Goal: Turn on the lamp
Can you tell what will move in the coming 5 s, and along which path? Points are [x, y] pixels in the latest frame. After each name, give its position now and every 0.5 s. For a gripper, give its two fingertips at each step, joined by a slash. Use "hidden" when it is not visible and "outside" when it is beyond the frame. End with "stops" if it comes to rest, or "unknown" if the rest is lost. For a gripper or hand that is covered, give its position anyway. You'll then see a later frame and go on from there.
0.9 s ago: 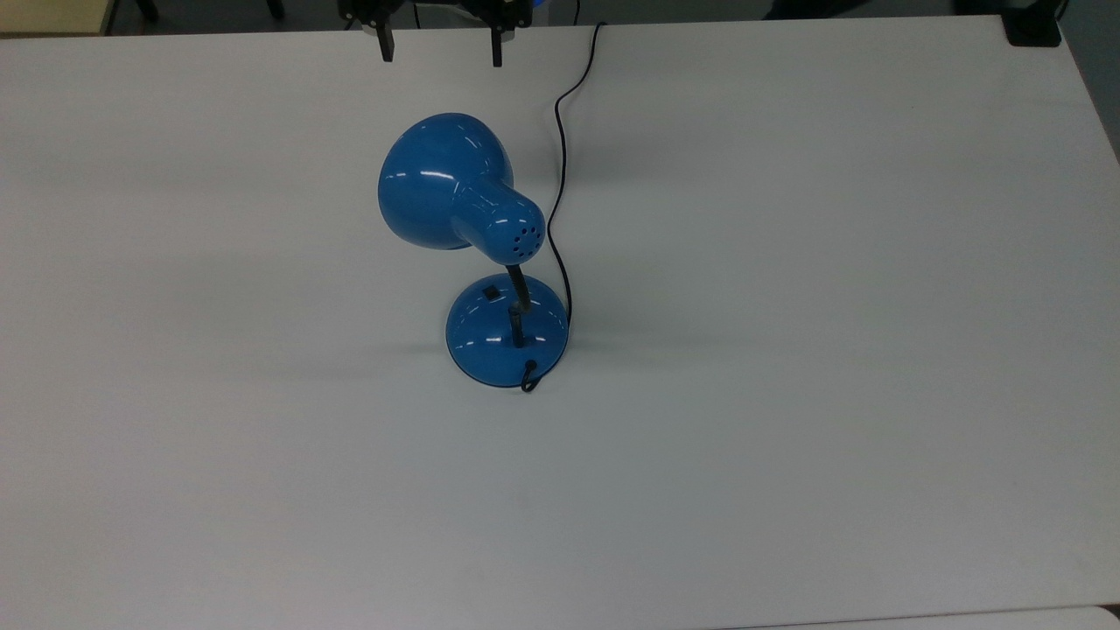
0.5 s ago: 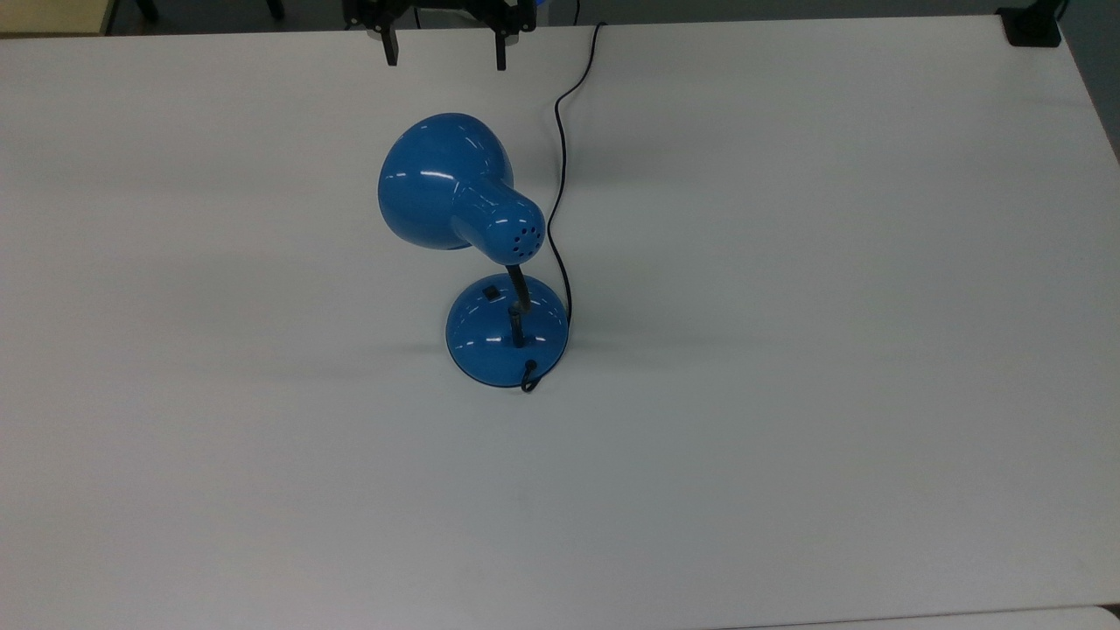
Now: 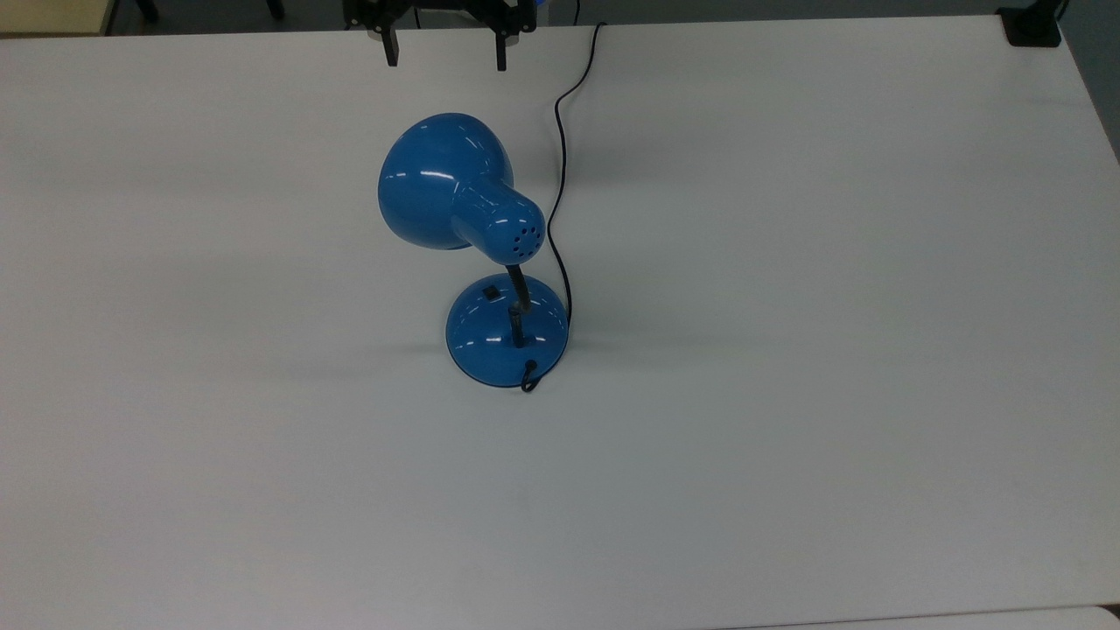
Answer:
gripper: [398, 59]/[495, 60] [404, 61]/[496, 44] [413, 72]/[494, 42] [461, 155]/[512, 137] [509, 220]/[510, 220] [513, 271]/[514, 271] [506, 291]/[506, 291] [495, 295]/[496, 295] [494, 301]/[494, 301] [482, 305]/[482, 305] [484, 306]/[485, 306]

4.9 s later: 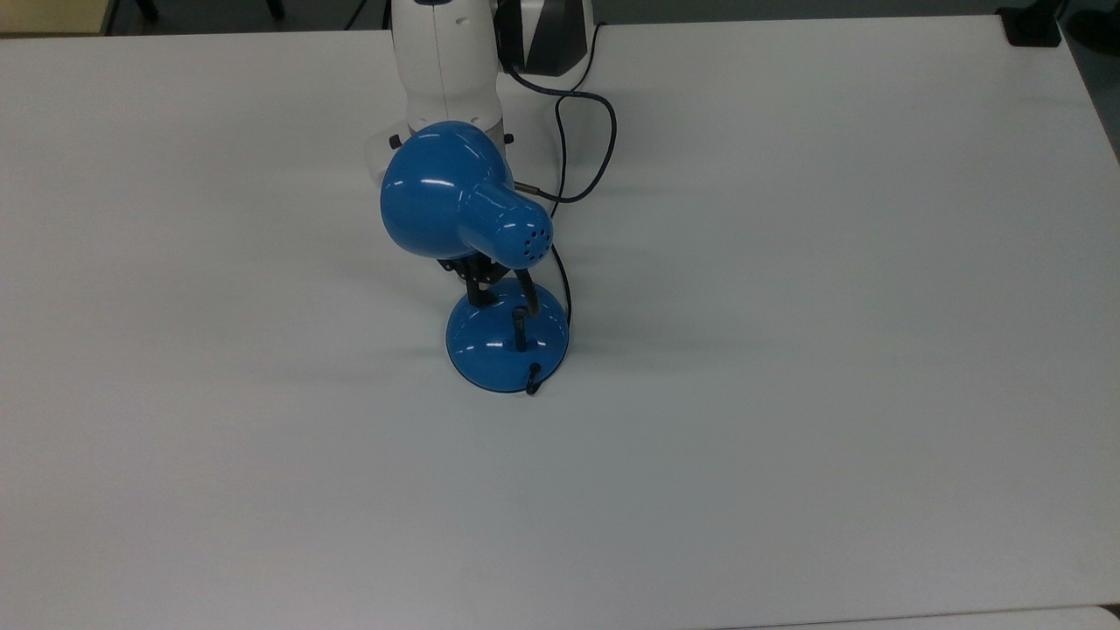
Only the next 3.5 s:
gripper: [484, 306]/[484, 306] [486, 309]/[487, 309] [491, 311]/[491, 311] [492, 312]/[493, 312] [493, 312]/[493, 312] [493, 312]/[493, 312] [498, 253]/[499, 253] [495, 109]/[504, 109]

